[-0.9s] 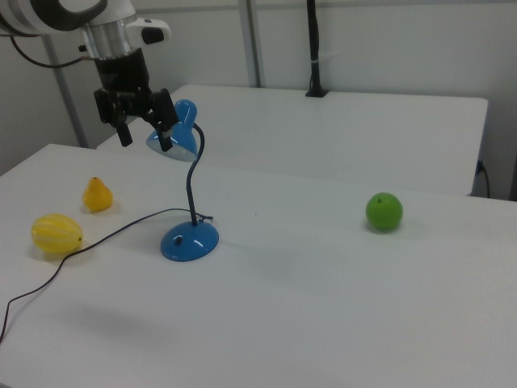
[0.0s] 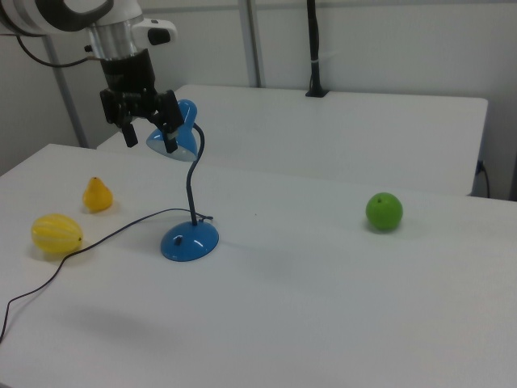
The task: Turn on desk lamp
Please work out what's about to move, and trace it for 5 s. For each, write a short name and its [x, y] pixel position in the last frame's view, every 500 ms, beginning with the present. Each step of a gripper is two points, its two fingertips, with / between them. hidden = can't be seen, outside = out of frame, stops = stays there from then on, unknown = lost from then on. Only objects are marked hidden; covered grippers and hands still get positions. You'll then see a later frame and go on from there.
black two-finger gripper: [132, 145]/[171, 151] [139, 149]/[166, 153] [145, 153]/[161, 155] [150, 160]/[158, 160] [155, 176]/[161, 174] [163, 215]/[167, 214] [167, 222]/[171, 221] [171, 230]/[175, 228] [174, 235]/[178, 233] stops

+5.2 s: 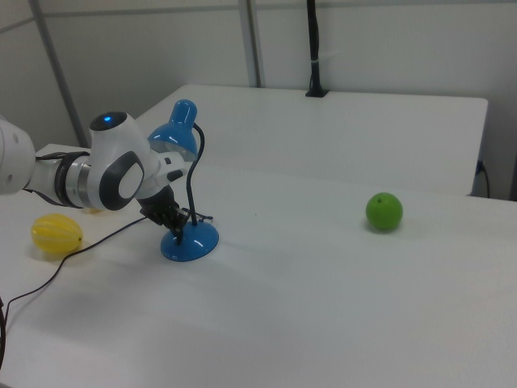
black two-finger gripper: [177, 238]/[181, 237] [177, 238]/[181, 237] [177, 238]/[181, 237] [176, 239]/[180, 238] [175, 241]/[179, 239] [175, 241]/[179, 240] [167, 238]/[172, 236] [144, 227]/[150, 225] [136, 202]/[143, 202] [135, 172]/[148, 174] [125, 163]/[157, 169]

